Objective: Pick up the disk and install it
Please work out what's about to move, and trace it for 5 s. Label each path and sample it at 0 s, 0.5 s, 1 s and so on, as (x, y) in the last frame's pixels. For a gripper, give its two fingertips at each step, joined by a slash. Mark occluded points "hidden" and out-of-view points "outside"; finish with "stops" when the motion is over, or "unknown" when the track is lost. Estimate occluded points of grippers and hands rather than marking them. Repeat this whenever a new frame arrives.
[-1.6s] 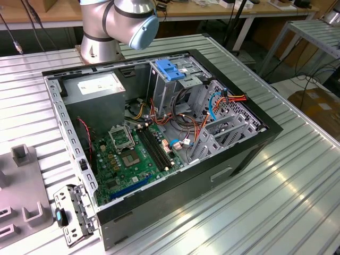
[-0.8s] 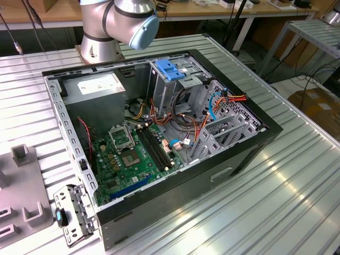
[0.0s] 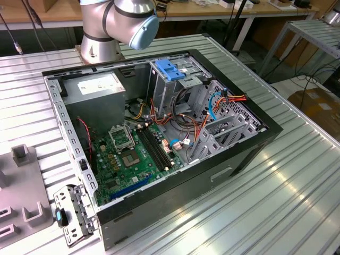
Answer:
hard disk in blue caddy: hidden hidden hidden (5, 67) (7, 62) (8, 56) (10, 52) (12, 49) (14, 46) (16, 44) (17, 43)

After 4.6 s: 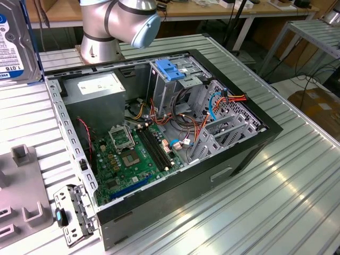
hard disk in blue caddy: (16, 44) (18, 43) (19, 42) (21, 41) (23, 40) (27, 39) (32, 38) (38, 37) (44, 37) (49, 36) (55, 35)
gripper: outside outside outside outside outside outside outside/(1, 23) (7, 13)/(9, 22) (16, 12)/(19, 22) (25, 12)/(28, 21) (35, 11)/(38, 20)

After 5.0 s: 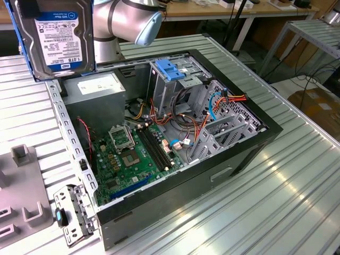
hard disk in blue caddy: (55, 35) (65, 35) (75, 34) (81, 34) (87, 33) (92, 33) (96, 32) (99, 33) (101, 33) (104, 33) (106, 33)
gripper: (35, 11)/(38, 20) (43, 11)/(47, 20) (55, 10)/(60, 19) (62, 10)/(67, 18) (70, 9)/(74, 18) (76, 10)/(81, 18) (79, 11)/(84, 19) (82, 12)/(87, 20) (85, 12)/(91, 20) (89, 12)/(95, 20) (91, 12)/(97, 20)

